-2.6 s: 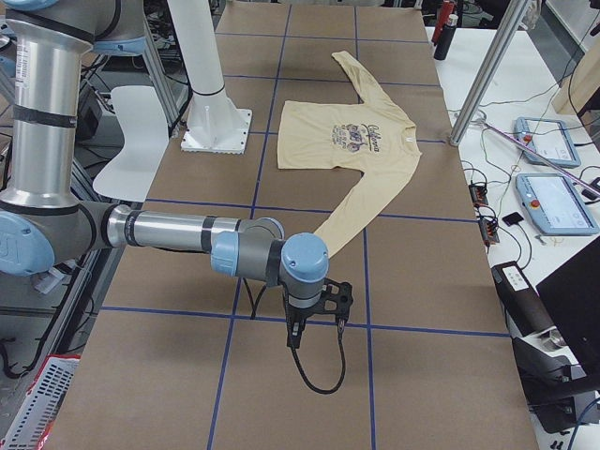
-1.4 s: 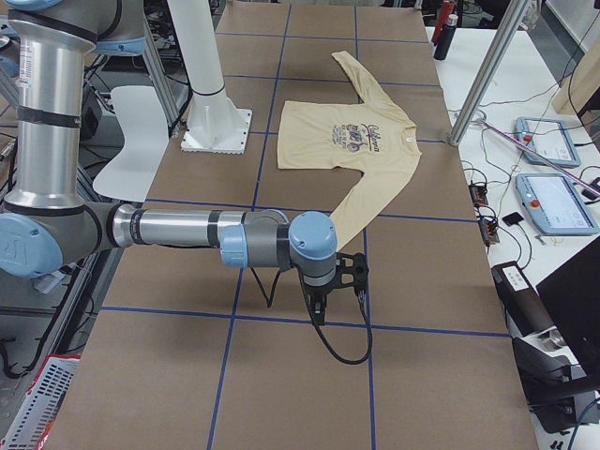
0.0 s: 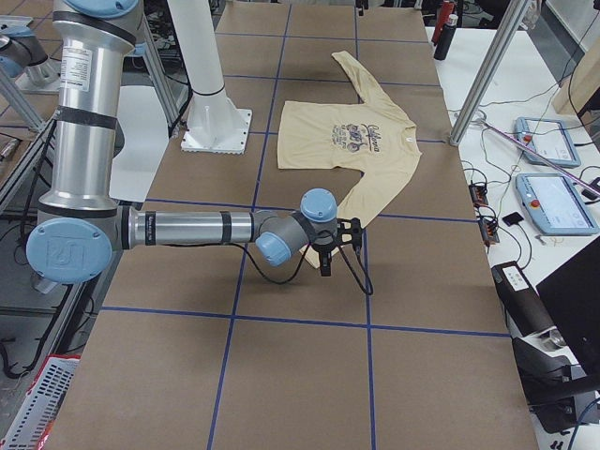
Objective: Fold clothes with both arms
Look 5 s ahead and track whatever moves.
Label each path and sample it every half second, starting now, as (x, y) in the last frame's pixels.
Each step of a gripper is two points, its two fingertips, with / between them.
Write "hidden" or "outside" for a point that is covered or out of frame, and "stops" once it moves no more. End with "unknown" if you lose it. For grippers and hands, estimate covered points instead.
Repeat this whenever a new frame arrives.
yellow long-sleeve shirt: (356, 147) (356, 147) (356, 147) (356, 147) (356, 147) (356, 146) (356, 144) (356, 143) (354, 139) (352, 135) (351, 133)
robot's right gripper: (325, 243)/(326, 270) (317, 238)/(317, 261) (313, 241)/(312, 264) (312, 245)/(312, 267) (312, 252)/(312, 263) (314, 250)/(314, 250) (335, 223)/(335, 224) (364, 171)/(364, 172) (379, 124)/(379, 125) (383, 89)/(383, 89) (383, 83)/(383, 83)

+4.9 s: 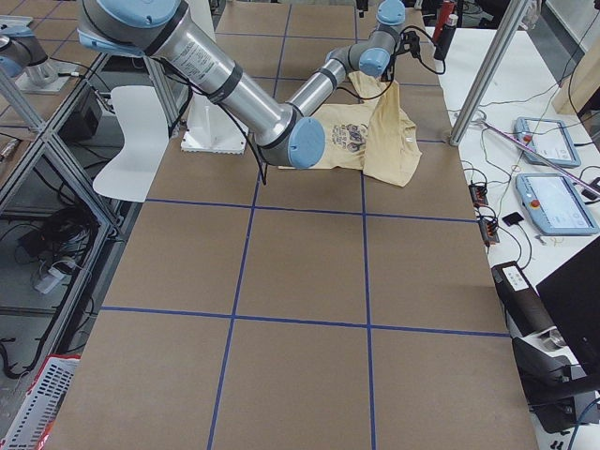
robot's left gripper: (366, 12)/(362, 18) (366, 12)/(362, 18) (366, 12)/(362, 18) (369, 13)/(365, 19) (370, 13)/(366, 19) (375, 16)/(372, 22) (366, 33)/(367, 41) (348, 41)/(349, 50) (343, 44)/(344, 53) (340, 48)/(341, 57) (341, 51)/(341, 57)
robot's right gripper: (384, 80)/(384, 81) (380, 93)/(380, 93) (375, 98)/(375, 99) (379, 83)/(381, 91) (378, 75)/(380, 92) (380, 75)/(381, 92) (377, 91)/(377, 106) (364, 120)/(367, 137) (356, 135)/(359, 153) stops

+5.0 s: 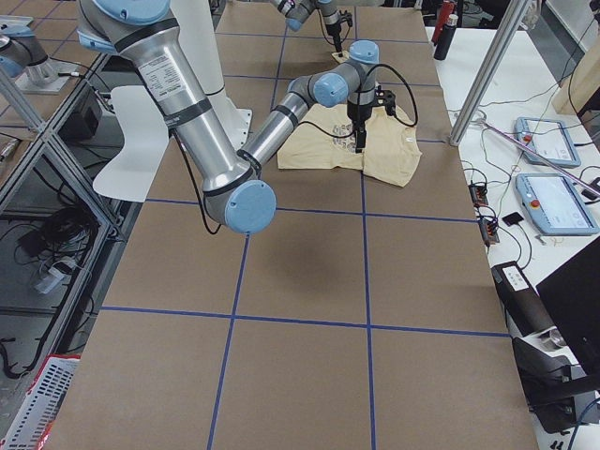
robot's left gripper: (341, 51)/(341, 57) (342, 54)/(342, 56) (342, 55)/(342, 55) (347, 55)/(347, 55) (372, 56)/(372, 56) (379, 58)/(379, 58) (377, 75)/(378, 75) (381, 97)/(382, 97) (380, 121)/(380, 121) (365, 138)/(367, 137) (366, 132)/(369, 131)
robot's right gripper: (355, 134)/(358, 152) (355, 134)/(359, 152) (356, 136)/(359, 154) (351, 145)/(353, 164) (344, 162)/(348, 180) (339, 173)/(341, 192) stops

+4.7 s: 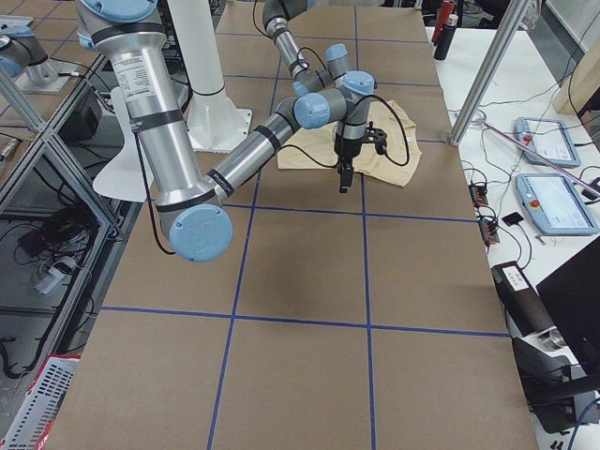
robot's left gripper: (363, 138)/(365, 137) (369, 125)/(371, 124) (359, 100)/(361, 99) (340, 79)/(342, 81) (324, 81)/(324, 85) (321, 82)/(321, 86) stops
robot's right gripper: (340, 174)/(343, 192) (340, 162)/(343, 182) (340, 134)/(340, 154) (326, 128)/(324, 149) (305, 135)/(302, 154) (293, 146)/(290, 164) (287, 154)/(284, 170) (282, 158)/(279, 173) (279, 162)/(277, 172) (277, 165)/(276, 170) (278, 164)/(278, 165)

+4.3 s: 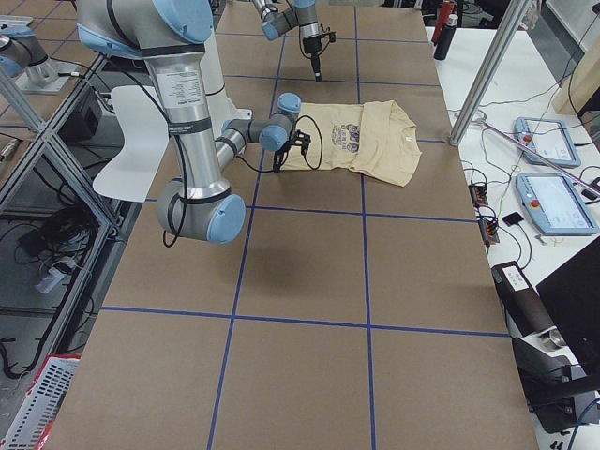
robot's left gripper: (320, 80)/(319, 83) (320, 80)/(319, 83) (320, 80)/(319, 83) (308, 88)/(309, 93) (293, 97)/(294, 105) (290, 98)/(291, 107) (290, 100)/(291, 108) (289, 101)/(289, 109) stops
robot's right gripper: (278, 165)/(276, 171) (277, 166)/(277, 166) (280, 162)/(280, 163) (281, 153)/(280, 153) (282, 150)/(282, 150) stops

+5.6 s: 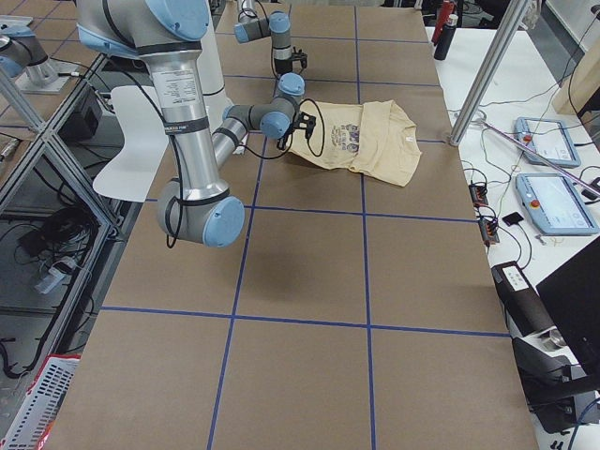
yellow long-sleeve shirt: (352, 138) (338, 138) (330, 138) (335, 139) (342, 139) (350, 139) (352, 139) stops
robot's left gripper: (287, 99)/(287, 99) (273, 97)/(273, 97) (260, 94)/(260, 94) (280, 87)/(279, 87) (316, 66)/(316, 66) (343, 62)/(343, 63) (358, 75)/(358, 75) (371, 91)/(371, 91) (379, 102)/(379, 103) stops
robot's right gripper: (280, 149)/(280, 149) (258, 145)/(258, 145) (243, 138)/(243, 138) (269, 140)/(268, 140) (309, 139)/(309, 139) (345, 136)/(345, 137) (372, 143)/(372, 143) (380, 154)/(380, 154) (378, 158)/(378, 158) (378, 163)/(378, 163) (379, 163)/(379, 163)

